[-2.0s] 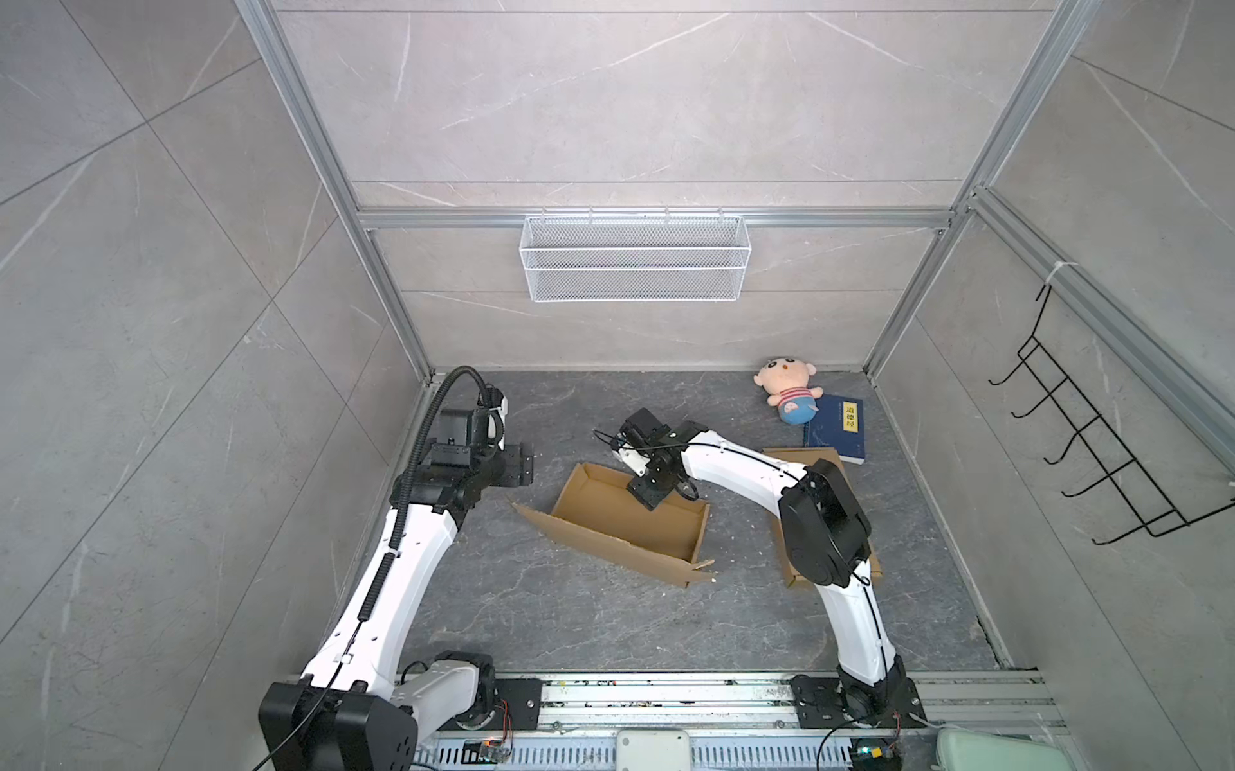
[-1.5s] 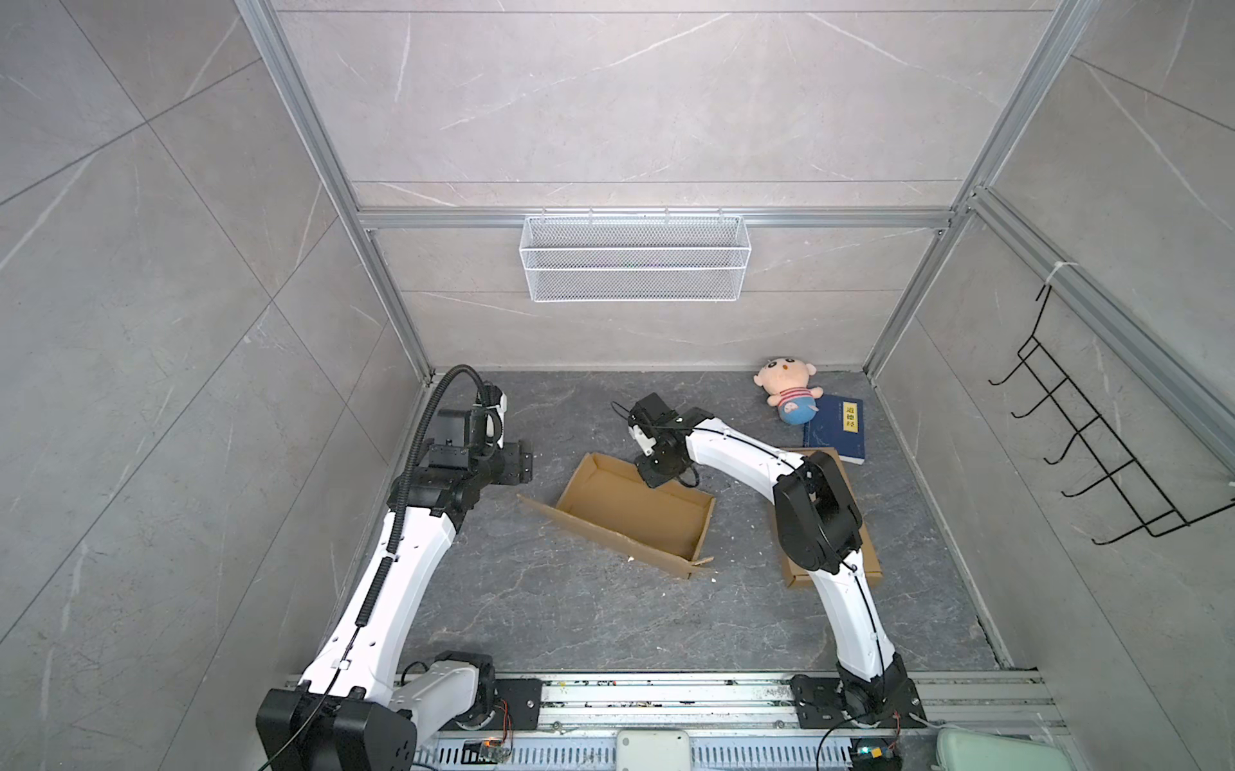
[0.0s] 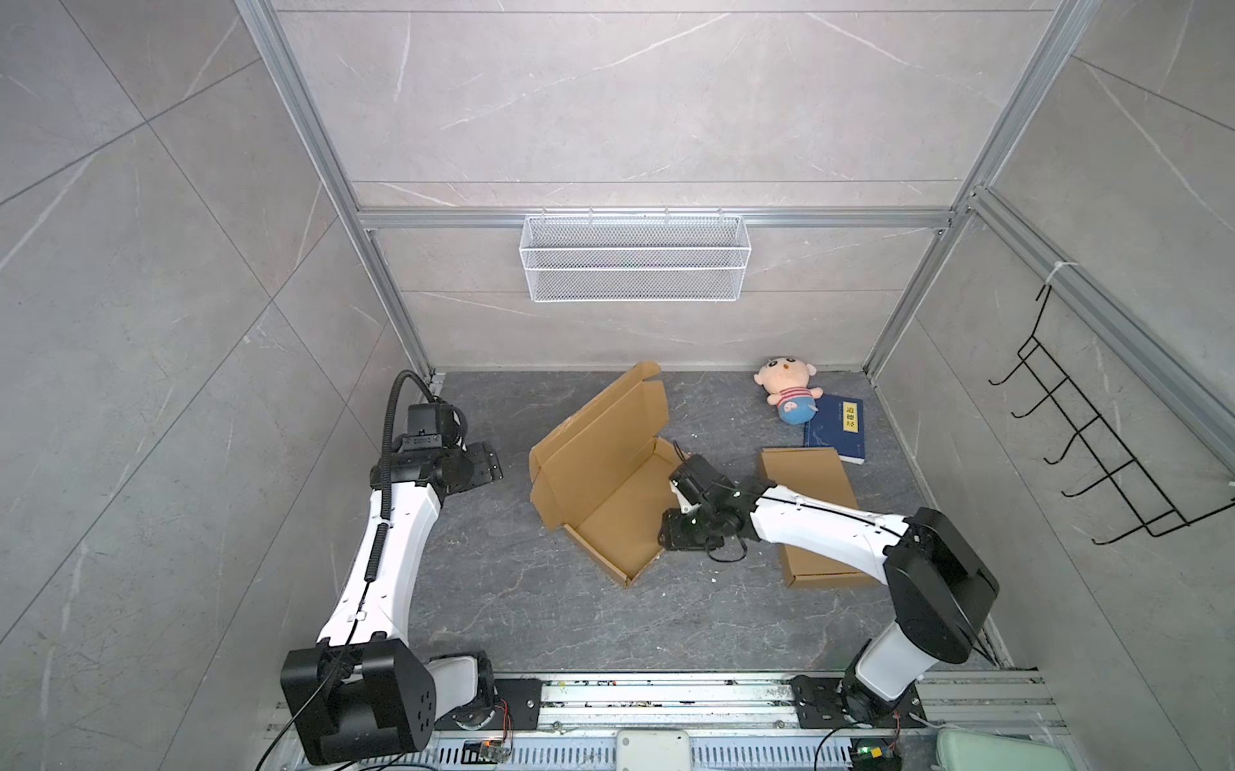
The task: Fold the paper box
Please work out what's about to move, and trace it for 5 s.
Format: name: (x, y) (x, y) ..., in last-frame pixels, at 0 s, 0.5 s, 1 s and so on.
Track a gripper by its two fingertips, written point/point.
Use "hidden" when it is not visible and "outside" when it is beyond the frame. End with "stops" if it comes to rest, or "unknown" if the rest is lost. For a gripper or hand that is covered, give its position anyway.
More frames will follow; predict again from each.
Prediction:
brown cardboard box: (616, 480) (616, 480) (623, 466) (636, 444) stops
robot's left gripper: (457, 479)/(496, 464) (466, 522)/(506, 499) (480, 525)/(522, 500) (487, 506)/(523, 488) (502, 469)/(531, 459) (511, 447)/(540, 443) (522, 415)/(548, 423) (538, 416)/(557, 424) (545, 417)/(560, 423) (557, 415)/(568, 421) (562, 418)/(564, 419)
robot's right gripper: (660, 540)/(681, 540) (687, 451)/(708, 447) (674, 463)/(689, 459) (693, 479)/(700, 479) (704, 489)/(717, 489) (720, 436)/(765, 435) (740, 398)/(767, 397) (719, 405)/(741, 400) (710, 411)/(727, 405) (709, 409)/(721, 404) (707, 412)/(713, 410)

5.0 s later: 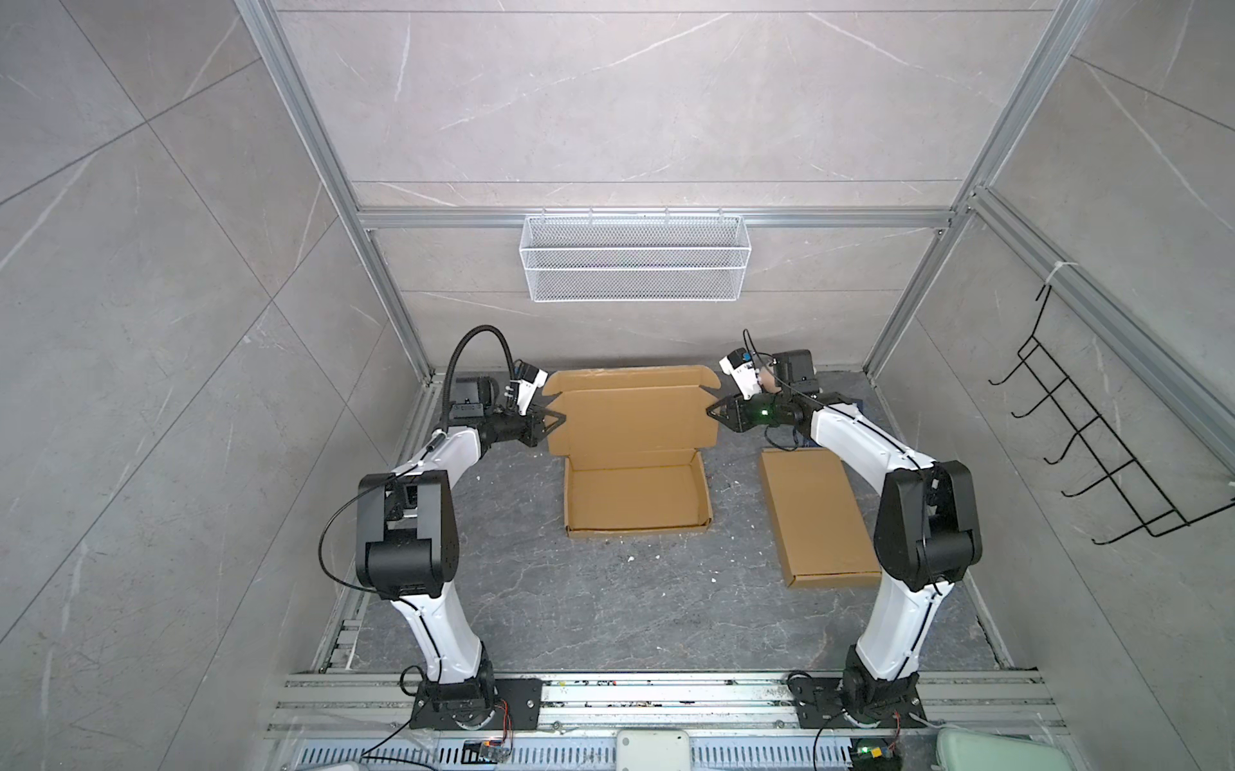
brown cardboard box: (635, 453) (631, 455) (631, 443) (643, 445) (647, 461) (651, 470) (653, 477) (657, 481) (658, 487) stops
robot's left gripper: (562, 418)/(564, 419) (561, 422)/(562, 422) (564, 408)/(564, 408) (574, 416)/(574, 416) (580, 429)/(580, 429) (580, 438)/(580, 438) (583, 446)/(583, 446) (587, 451)/(587, 451) (586, 461)/(586, 461) stops
robot's right gripper: (707, 412)/(713, 410) (704, 422)/(705, 421) (702, 414)/(704, 414) (707, 421)/(709, 421) (712, 433)/(714, 433) (715, 444)/(717, 444) (717, 455)/(719, 455) (721, 462)/(723, 462) (724, 469)/(726, 470) (727, 492)/(745, 491) (742, 482)/(766, 472)

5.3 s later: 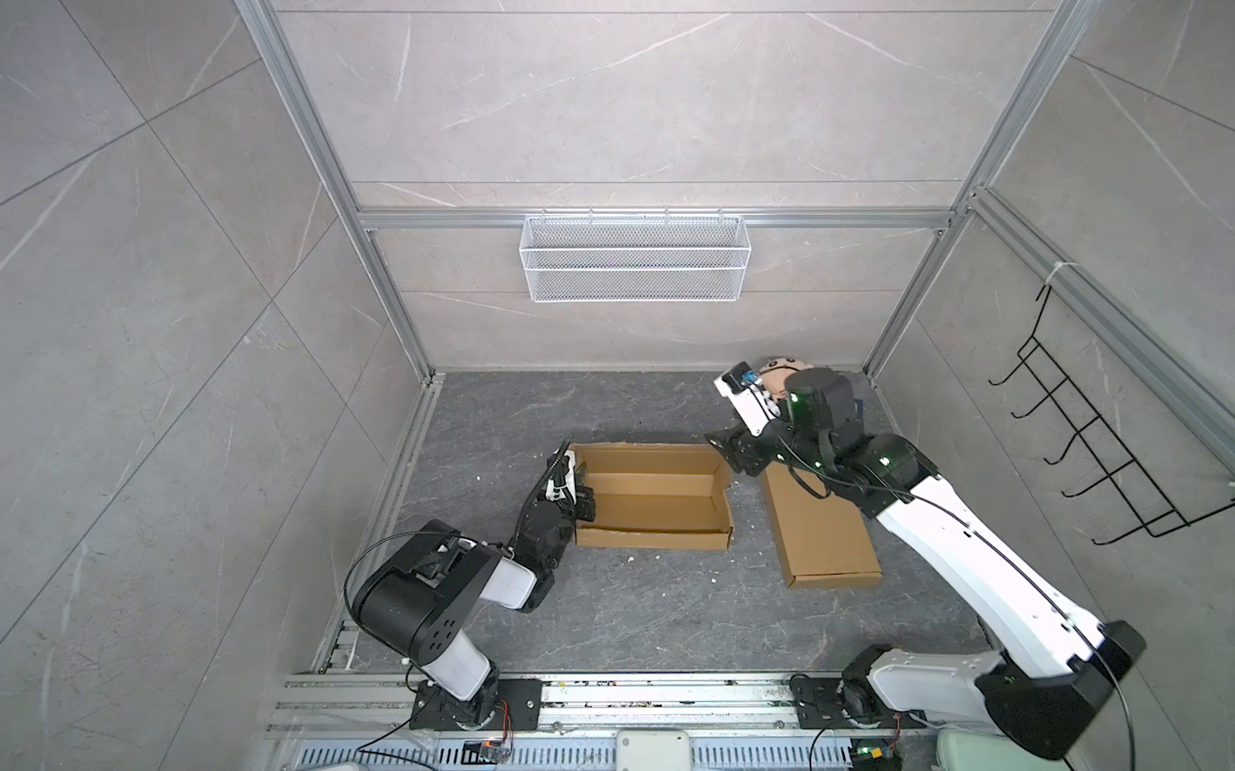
robot's left gripper: (585, 466)/(585, 466) (585, 466)/(585, 466) (585, 466)/(585, 466) (568, 478)/(583, 481) (509, 465)/(537, 463) (540, 434)/(564, 431) (581, 468)/(607, 464) (584, 478)/(608, 473) (582, 499)/(603, 494) (571, 516)/(590, 509) (555, 510)/(580, 500)
robot's right gripper: (706, 437)/(733, 414) (655, 454)/(667, 425) (649, 453)/(652, 444) (651, 468)/(652, 466) (653, 491)/(654, 486) (641, 533)/(651, 506) (704, 462)/(728, 460) (714, 498)/(744, 507) (706, 508)/(730, 516) (688, 498)/(710, 504) (686, 498)/(712, 503)

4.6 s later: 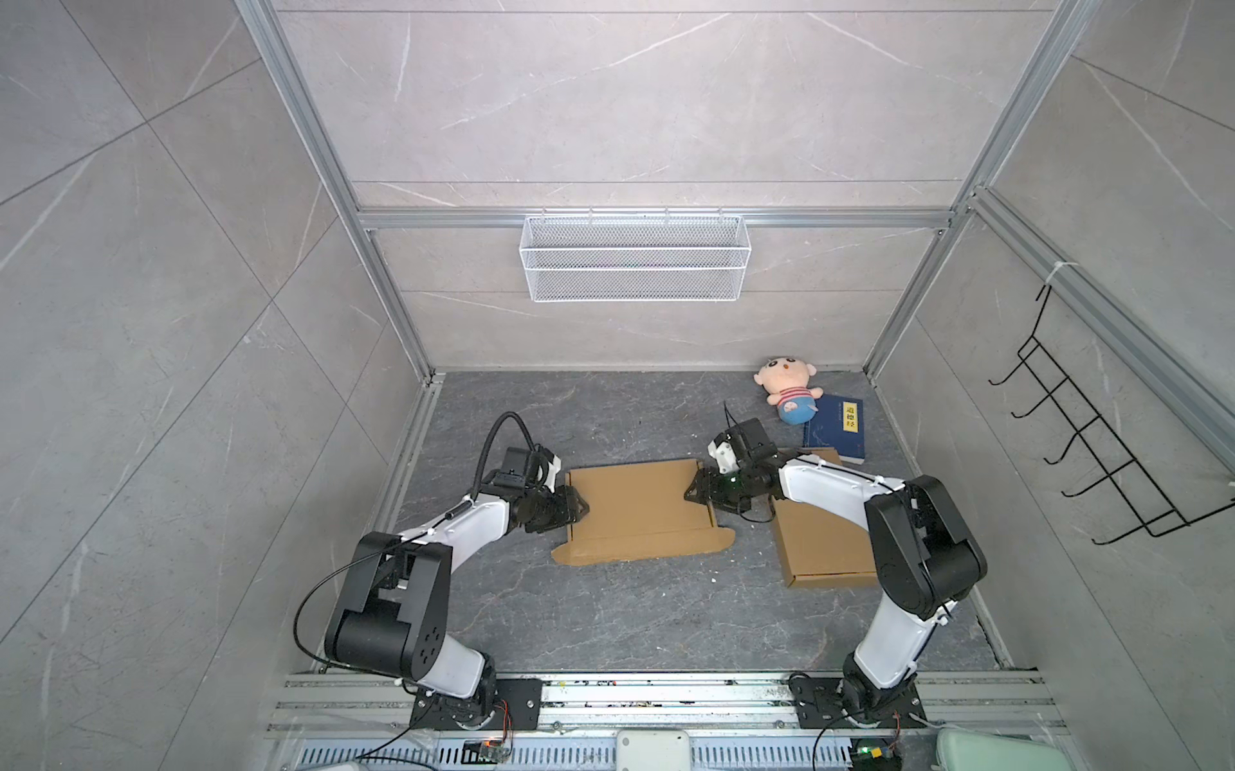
robot's left gripper: (569, 517)/(588, 510) (555, 512)/(579, 502) (553, 529)/(572, 520) (548, 504)/(574, 493) (554, 508)/(576, 498) stops

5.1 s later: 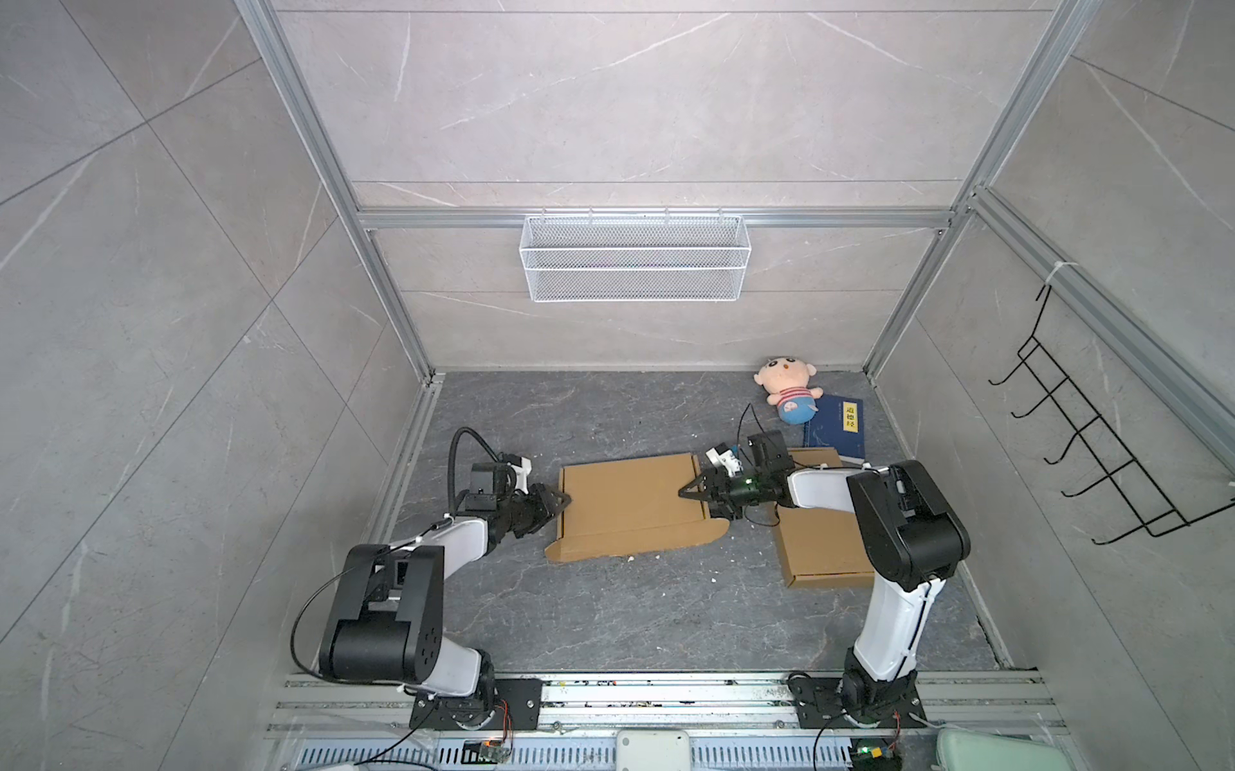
robot's left gripper: (560, 509)/(570, 500) (577, 472)/(600, 478) (607, 513)/(621, 550) (600, 509)/(606, 547) (599, 498)/(603, 529) (598, 505)/(601, 528) (598, 510)/(601, 529) (600, 520)/(604, 537) (607, 514)/(611, 530) stops
robot's right gripper: (680, 495)/(690, 508) (681, 486)/(689, 503) (682, 485)/(688, 505) (676, 488)/(682, 509) (673, 494)/(678, 515) (674, 493)/(680, 521) (691, 478)/(698, 512) (730, 474)/(739, 497) (705, 503)/(719, 514) (689, 495)/(705, 503) (695, 490)/(716, 493)

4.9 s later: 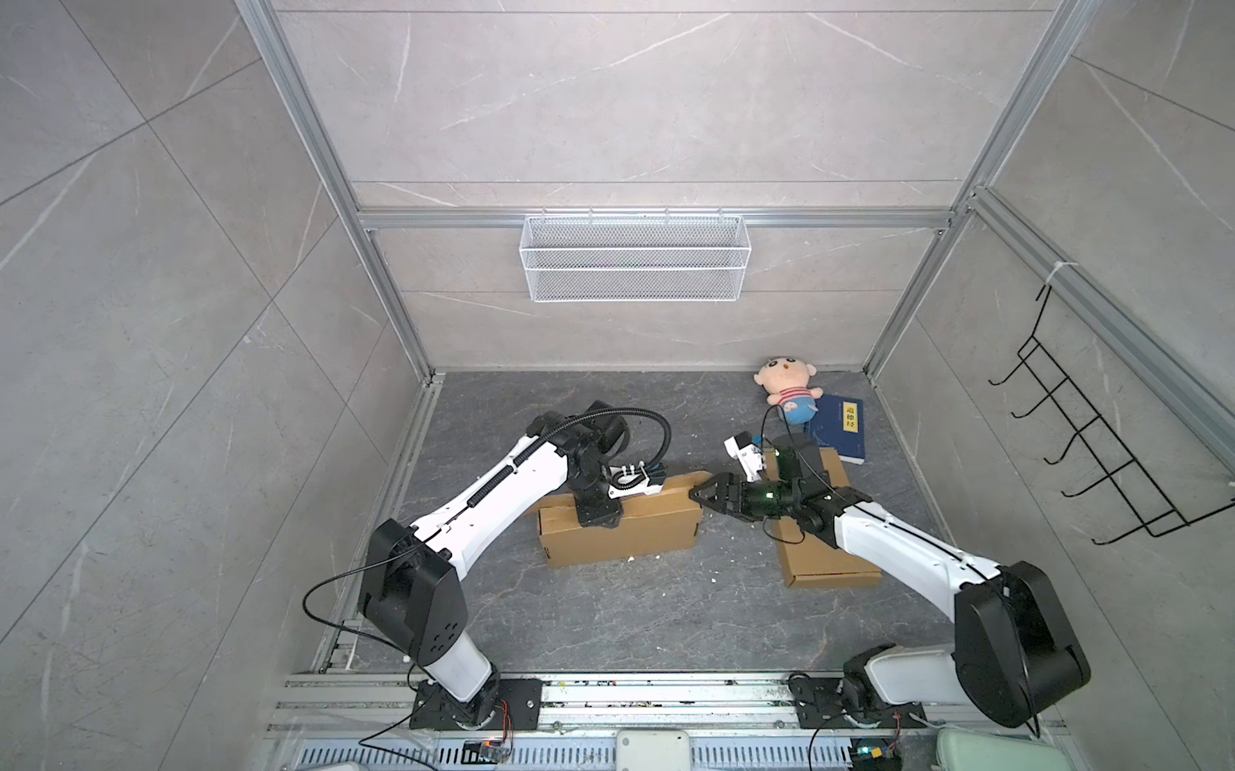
robot's left gripper: (610, 511)/(615, 527) (611, 512)/(614, 527) (611, 512)/(614, 527) (611, 511)/(615, 526) (611, 511)/(615, 526) (608, 505)/(614, 524) (607, 495)/(615, 521) (608, 470)/(621, 500) (532, 471)/(560, 483) (514, 503)/(540, 507) (530, 507)/(539, 508)
robot's right gripper: (690, 494)/(708, 501) (707, 490)/(732, 475) (703, 481)/(715, 470) (704, 483)/(707, 480) (699, 481)/(701, 481) stops

